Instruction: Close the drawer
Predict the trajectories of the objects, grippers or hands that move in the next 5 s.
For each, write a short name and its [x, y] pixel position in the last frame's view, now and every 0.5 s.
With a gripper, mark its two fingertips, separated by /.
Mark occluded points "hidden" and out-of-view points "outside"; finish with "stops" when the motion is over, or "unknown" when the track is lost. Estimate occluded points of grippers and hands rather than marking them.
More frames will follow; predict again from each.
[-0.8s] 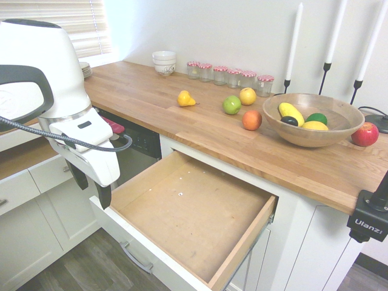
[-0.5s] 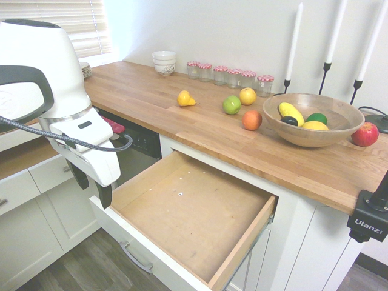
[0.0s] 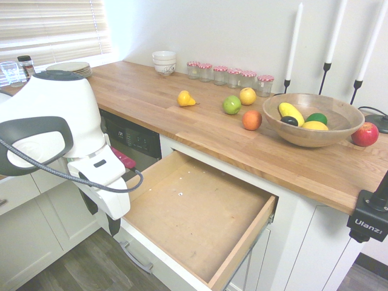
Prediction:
white wooden drawer: [184, 218] [184, 218] [184, 217] [186, 216] [187, 214] [189, 213] [193, 209] [196, 206] [210, 195] [224, 184] [233, 176]
gripper: [116, 229]/[98, 211] [128, 259]/[110, 239] [140, 271]/[121, 253] [146, 275]/[127, 258] [146, 269]/[129, 256] [142, 266]/[134, 259] [141, 263]/[139, 262] [151, 253]/[150, 253] [172, 235]/[172, 235] [187, 217]/[187, 217] [199, 206]/[199, 206]

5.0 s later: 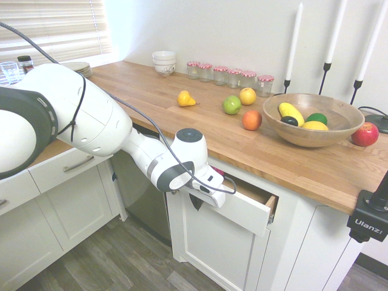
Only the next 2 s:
gripper: [199, 206]/[199, 206] [205, 202]/[205, 202] [207, 203]/[207, 203] [197, 203]/[197, 203] [177, 222]/[177, 222]

